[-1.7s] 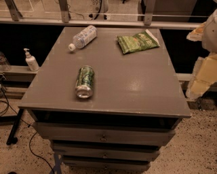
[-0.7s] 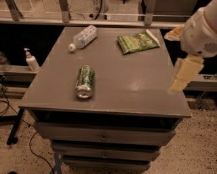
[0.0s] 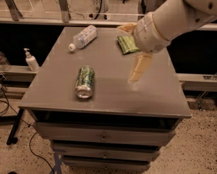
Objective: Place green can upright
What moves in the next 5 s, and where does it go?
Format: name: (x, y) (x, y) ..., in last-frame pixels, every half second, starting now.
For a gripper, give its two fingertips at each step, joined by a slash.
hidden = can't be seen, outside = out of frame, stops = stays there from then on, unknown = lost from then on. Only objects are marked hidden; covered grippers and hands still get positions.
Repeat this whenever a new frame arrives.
green can: (85, 82) (85, 82) (85, 82) (85, 82) (85, 82) (85, 82) (85, 82) (83, 82) (76, 82) (74, 71) (73, 59)
robot gripper: (116, 30)/(130, 82) (105, 29)/(125, 80) (94, 27)/(121, 78) (84, 31)/(117, 77) (76, 46)/(117, 79) (69, 61)/(116, 81) (64, 72)/(113, 84) (61, 81)/(105, 86) (64, 87)/(90, 85) (63, 75)/(87, 74) (61, 63)/(84, 62)

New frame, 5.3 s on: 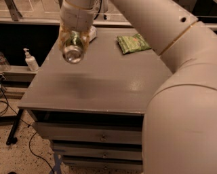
green can: (74, 46) (79, 33) (87, 32) (87, 38) (91, 34) (92, 36) (93, 38) (94, 39) (93, 39) (92, 42) (92, 47)
robot gripper: (60, 49)/(86, 50) (64, 34)/(92, 39) (71, 31)/(100, 36) (71, 37)/(96, 39) (75, 33)/(89, 37) (77, 35)/(88, 36) (78, 37)/(87, 35) (81, 37)/(89, 33) (79, 40)/(89, 32) (79, 44)/(89, 32) (80, 52)/(91, 36)

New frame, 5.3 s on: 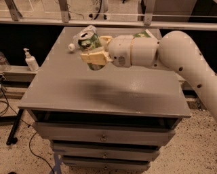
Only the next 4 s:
green can: (92, 50) (96, 59) (101, 65) (104, 67) (106, 70) (110, 72) stops
robot gripper: (81, 57)/(92, 39) (86, 65)/(96, 48) (91, 70)/(101, 54) (94, 72)/(104, 57) (97, 74)/(107, 59) (96, 82)/(110, 57) (99, 89)/(119, 53) (115, 83)/(139, 44) (131, 77)/(159, 34)

